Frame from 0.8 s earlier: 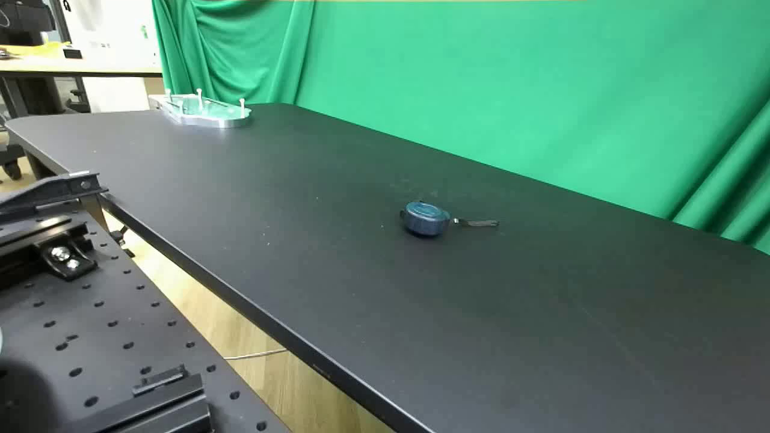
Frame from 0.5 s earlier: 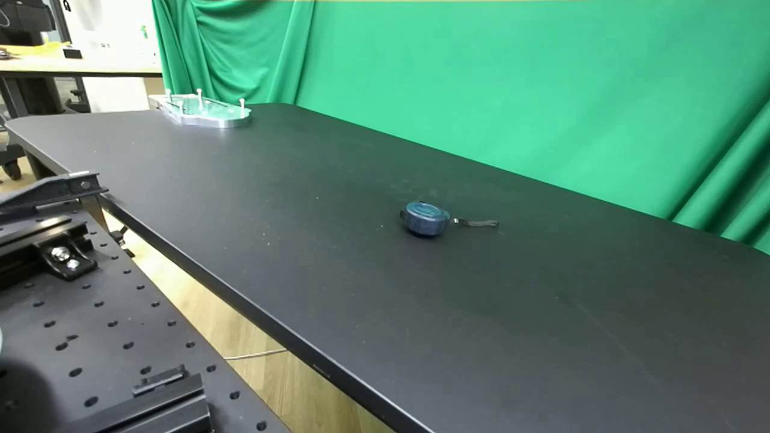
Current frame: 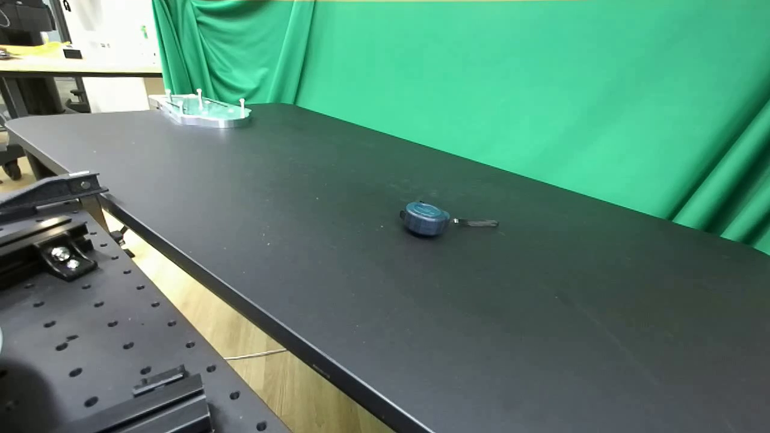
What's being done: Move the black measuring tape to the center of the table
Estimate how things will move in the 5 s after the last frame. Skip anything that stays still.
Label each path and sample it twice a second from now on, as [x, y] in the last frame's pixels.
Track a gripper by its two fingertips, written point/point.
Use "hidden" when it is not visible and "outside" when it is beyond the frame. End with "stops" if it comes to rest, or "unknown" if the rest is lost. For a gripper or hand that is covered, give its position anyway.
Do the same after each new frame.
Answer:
black Robotiq gripper: outside outside outside [381, 26]/[463, 38] [395, 43]/[476, 56] [421, 94]/[497, 114] [426, 152]/[496, 175] [415, 183]/[477, 207] [402, 193]/[456, 218] [400, 206]/[443, 229] [393, 203]/[432, 224]

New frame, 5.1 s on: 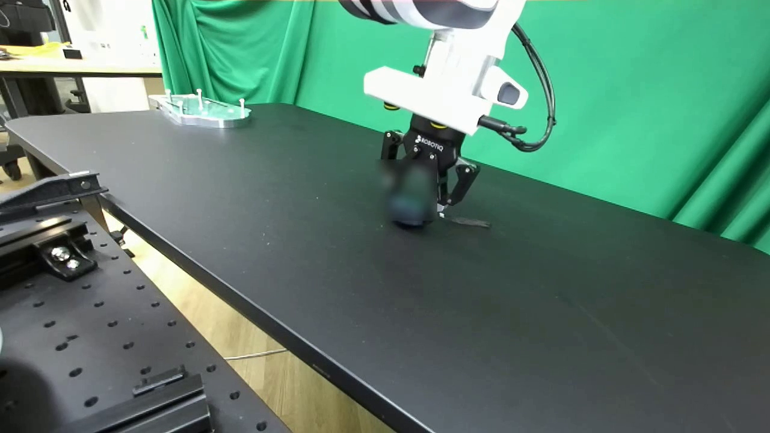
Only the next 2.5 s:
dark round measuring tape: [411, 209] [371, 181] [349, 168] [339, 171] [336, 169] [333, 167]
black Robotiq gripper: [391, 201]/[430, 221] [352, 178]/[389, 190] [331, 165]/[367, 175] [320, 168]/[357, 176] [315, 159]/[357, 170] [310, 153]/[356, 165]

